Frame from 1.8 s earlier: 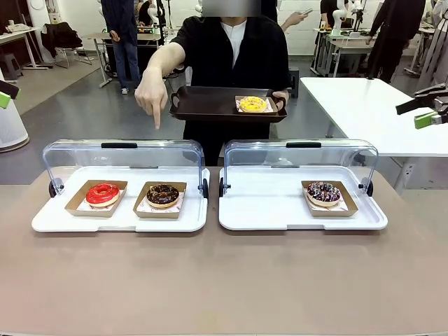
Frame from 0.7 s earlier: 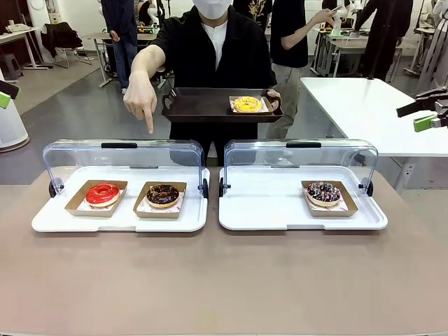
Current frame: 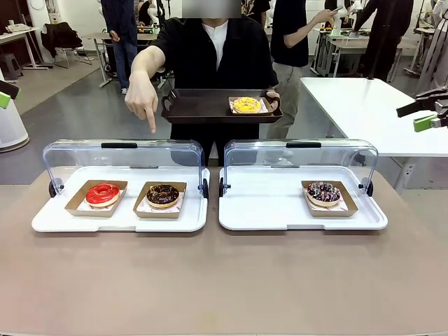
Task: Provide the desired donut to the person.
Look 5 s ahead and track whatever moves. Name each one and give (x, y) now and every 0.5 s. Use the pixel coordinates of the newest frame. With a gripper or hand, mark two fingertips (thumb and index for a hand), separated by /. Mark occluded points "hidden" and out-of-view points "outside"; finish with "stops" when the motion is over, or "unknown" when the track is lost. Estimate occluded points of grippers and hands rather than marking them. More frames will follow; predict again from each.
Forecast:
robot's left gripper: (8, 104)/(17, 95) (15, 99)/(23, 88) (43, 97)/(55, 80) (74, 132)/(91, 112) (99, 168)/(115, 145) (121, 198)/(134, 176) (128, 215)/(138, 193) (129, 214)/(139, 192) (129, 215)/(139, 193) (131, 222)/(139, 202) (135, 219)/(142, 200)

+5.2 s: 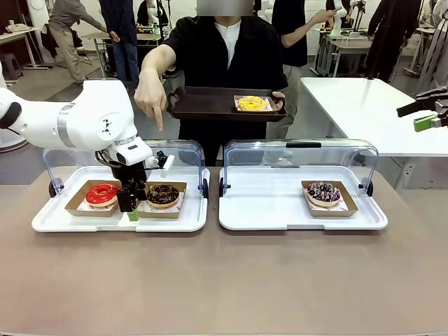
chocolate donut with yellow sprinkles in paper box: (161, 199) (161, 199) (161, 199) (161, 198) (161, 198) (158, 196) (146, 184) (134, 155) (136, 135) stops
black serving tray: (227, 104) (226, 104) (226, 104) (225, 105) (225, 105) (226, 106) (226, 107) (223, 106) (220, 107) (218, 116) (218, 120)
yellow donut in paper box: (253, 104) (253, 104) (253, 105) (252, 105) (252, 105) (253, 106) (253, 107) (251, 104) (249, 106) (249, 116) (250, 121)
hand on the left: (163, 110)/(160, 131) (162, 109)/(159, 130) (161, 110)/(158, 131) (160, 110)/(157, 131) (159, 103)/(156, 119) (161, 88)/(158, 95) (174, 94)/(168, 104) (178, 96)/(170, 105) (173, 97)/(165, 107) (169, 102)/(158, 107) (167, 105)/(155, 107)
hand on the right: (273, 93)/(279, 106) (273, 93)/(279, 106) (272, 94)/(279, 107) (272, 94)/(278, 107) (272, 95)/(278, 108) (272, 95)/(279, 109) (272, 96)/(279, 109) (273, 93)/(278, 107) (266, 93)/(276, 107) (266, 99)/(278, 107) (266, 101)/(280, 106)
robot's left gripper: (134, 219)/(142, 200) (135, 222)/(142, 204) (138, 220)/(142, 208) (140, 215)/(140, 213) (140, 214)/(140, 213) (140, 213)/(140, 213) (125, 196)/(126, 195) (105, 165)/(105, 165) (111, 137)/(111, 137) stops

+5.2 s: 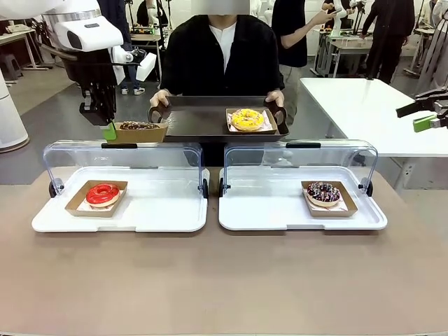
chocolate donut with yellow sprinkles in paper box: (137, 132) (139, 120) (160, 102) (178, 97) (183, 108) (183, 112) (183, 113) (180, 113) (176, 113) (205, 109) (233, 105)
black serving tray: (218, 120) (215, 118) (214, 118) (213, 118) (212, 118) (210, 118) (208, 118) (206, 117) (203, 117) (229, 112) (255, 107)
yellow donut in paper box: (250, 121) (248, 119) (247, 118) (246, 118) (245, 118) (243, 118) (242, 117) (239, 116) (235, 116) (260, 109) (285, 102)
hand on the left: (167, 105)/(155, 107) (165, 104)/(153, 106) (163, 102)/(151, 107) (160, 104)/(150, 109) (157, 105)/(149, 111) (154, 104)/(148, 112) (150, 103)/(146, 111) (147, 104)/(143, 112) (143, 104)/(139, 113) (169, 103)/(168, 112) (195, 102)/(196, 111)
hand on the right: (266, 101)/(280, 106) (265, 100)/(279, 106) (264, 100)/(278, 107) (264, 101)/(277, 107) (263, 101)/(276, 108) (262, 100)/(274, 107) (260, 99)/(272, 106) (256, 99)/(269, 106) (253, 98)/(265, 106) (265, 93)/(276, 100) (278, 89)/(286, 94)
robot's left gripper: (112, 137)/(112, 137) (113, 127)/(113, 127) (137, 105)/(137, 105) (156, 97)/(156, 96) (162, 112)/(162, 112) (163, 117)/(168, 108) (162, 113)/(168, 103) (160, 111)/(167, 101) (149, 100)/(158, 90) (108, 112)/(121, 98) (95, 126)/(107, 110)

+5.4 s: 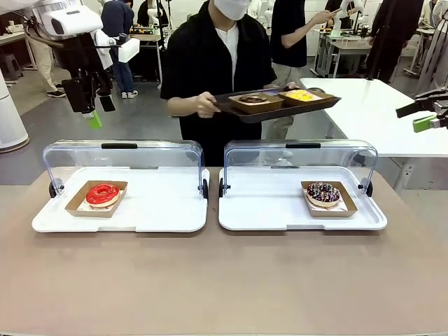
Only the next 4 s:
chocolate donut with yellow sprinkles in paper box: (255, 102) (311, 98) (348, 97) (365, 106) (382, 115) (389, 120) stops
black serving tray: (276, 104) (318, 96) (346, 94) (360, 103) (373, 112) (379, 117) stops
yellow donut in paper box: (305, 97) (342, 88) (356, 85) (367, 93) (378, 102) (382, 108) stops
hand on the left: (216, 102)/(219, 111) (272, 100)/(280, 108) (319, 104)/(330, 109) (344, 113)/(352, 119) (369, 122)/(375, 128) (379, 126)/(384, 133) (379, 128)/(383, 136) stops
hand on the right: (288, 85)/(295, 89) (301, 83)/(309, 83) (318, 78)/(314, 87) (330, 88)/(329, 92) (342, 98)/(343, 98) (347, 104)/(349, 102) stops
robot's left gripper: (97, 126)/(109, 110) (74, 113)/(88, 97) (32, 115)/(46, 102) outside/(10, 117) outside/(10, 115) outside/(16, 118) stops

